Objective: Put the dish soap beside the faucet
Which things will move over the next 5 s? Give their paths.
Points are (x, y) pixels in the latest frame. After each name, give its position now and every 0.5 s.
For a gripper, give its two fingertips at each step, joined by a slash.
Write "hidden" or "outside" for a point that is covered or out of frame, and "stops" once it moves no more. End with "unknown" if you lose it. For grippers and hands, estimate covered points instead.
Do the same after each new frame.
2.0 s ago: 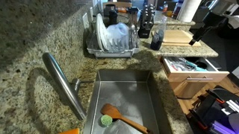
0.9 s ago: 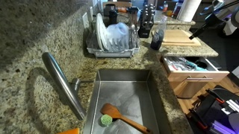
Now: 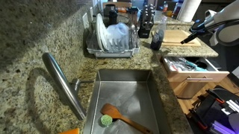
gripper: (188, 37)/(182, 43) (187, 34)/(180, 39) (178, 32)/(171, 38) (181, 21)/(173, 27) (182, 19)/(174, 24) (181, 21)/(173, 25) (181, 21)/(173, 24) (180, 21)/(172, 24) (173, 26)/(165, 27) (169, 26)/(161, 28) (169, 26)/(161, 28)

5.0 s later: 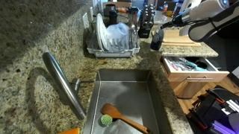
clear dish soap bottle with purple liquid: (159, 35) (159, 35) (160, 35) (160, 35) (161, 35) (162, 35) (164, 35) (153, 38) (153, 39) (156, 36) (164, 28)
gripper: (169, 26)/(161, 28) (168, 27)/(160, 29) (166, 31)/(158, 32) (167, 26)/(159, 28) (165, 28)/(157, 29) (165, 32)/(160, 32) (167, 31)/(163, 31) (155, 35)/(152, 35) (155, 37)/(152, 38) (158, 32)/(155, 34) (168, 22)/(166, 23)

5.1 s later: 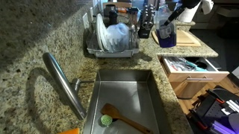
clear dish soap bottle with purple liquid: (165, 27) (159, 44) (151, 58) (138, 58) (126, 50) (123, 55) (113, 56) (102, 58) (102, 63) (98, 65) (89, 59)
gripper: (168, 22)/(166, 24) (161, 38)/(160, 39) (152, 51)/(152, 54) (138, 52)/(138, 56) (127, 45)/(127, 49) (126, 50)/(126, 55) (115, 52)/(115, 57) (104, 54)/(105, 59) (104, 58)/(105, 63) (101, 62)/(101, 67) (90, 54)/(91, 60)

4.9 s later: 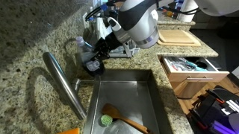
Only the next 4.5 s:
clear dish soap bottle with purple liquid: (90, 59) (84, 57) (87, 62) (88, 63) (85, 64) stops
gripper: (92, 55)/(93, 60) (86, 52)/(86, 58) (89, 58)/(90, 63) (91, 59)/(92, 63) (87, 60)/(88, 65) (87, 60)/(88, 65) (88, 58)/(89, 66) (93, 56)/(93, 65) (100, 57)/(98, 65) (103, 58)/(101, 66)

